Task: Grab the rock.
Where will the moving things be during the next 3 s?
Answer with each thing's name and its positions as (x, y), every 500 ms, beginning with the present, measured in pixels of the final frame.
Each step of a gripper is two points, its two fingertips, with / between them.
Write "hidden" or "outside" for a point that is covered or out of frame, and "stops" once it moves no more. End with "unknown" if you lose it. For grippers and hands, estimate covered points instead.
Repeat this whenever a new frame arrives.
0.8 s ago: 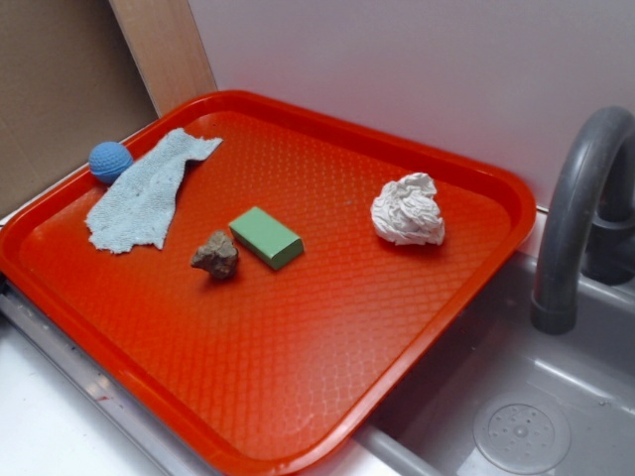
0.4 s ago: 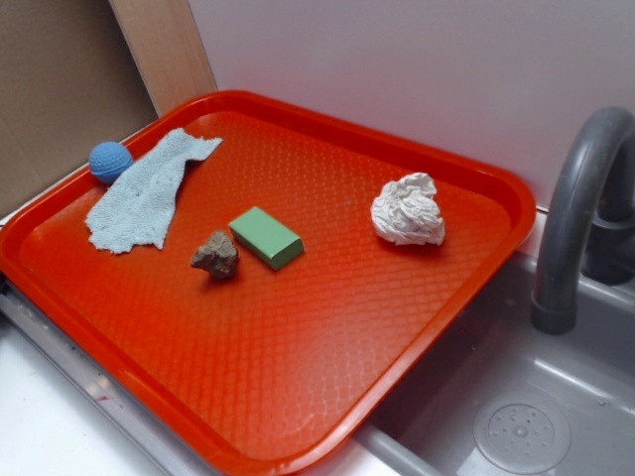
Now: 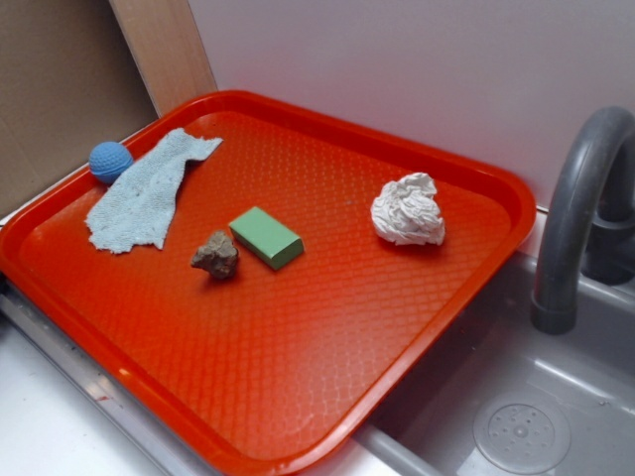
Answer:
brown rock: (215, 256) (215, 256) (216, 257) (217, 259) (218, 264) (194, 230) (167, 137)
black robot gripper: outside outside (149, 188)/(213, 223) (202, 234)/(257, 272) (210, 245)/(259, 286) (188, 217)/(237, 249) (156, 130)/(209, 146)

